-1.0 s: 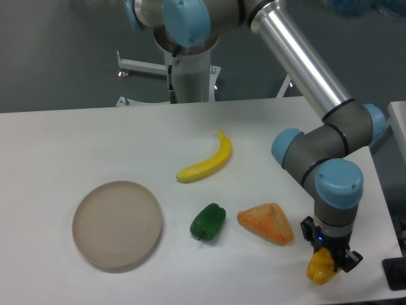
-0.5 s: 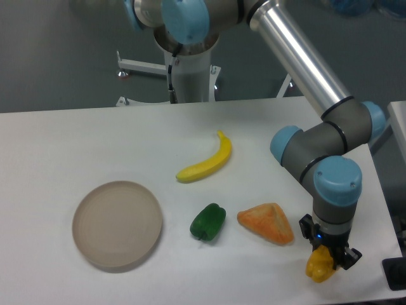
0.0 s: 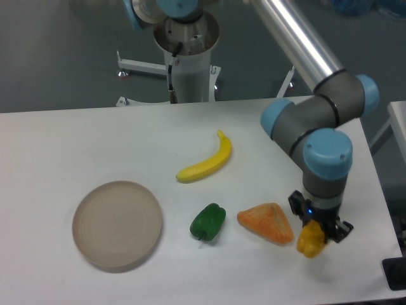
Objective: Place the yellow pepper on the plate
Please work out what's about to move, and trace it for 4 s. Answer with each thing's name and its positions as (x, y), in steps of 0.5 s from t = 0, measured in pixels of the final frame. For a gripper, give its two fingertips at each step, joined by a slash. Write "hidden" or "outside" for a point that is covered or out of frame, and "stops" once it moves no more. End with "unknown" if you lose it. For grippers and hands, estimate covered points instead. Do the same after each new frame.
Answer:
yellow pepper: (312, 239) (288, 210) (223, 213) (155, 213) (125, 212) stops
gripper: (328, 240)/(309, 228) (304, 207)/(284, 197) (235, 207)/(214, 199) (163, 206)/(143, 200) (133, 207)/(114, 202) (131, 207)/(113, 202) (132, 209)/(113, 203) (138, 208)/(106, 198) (187, 204)/(154, 193)

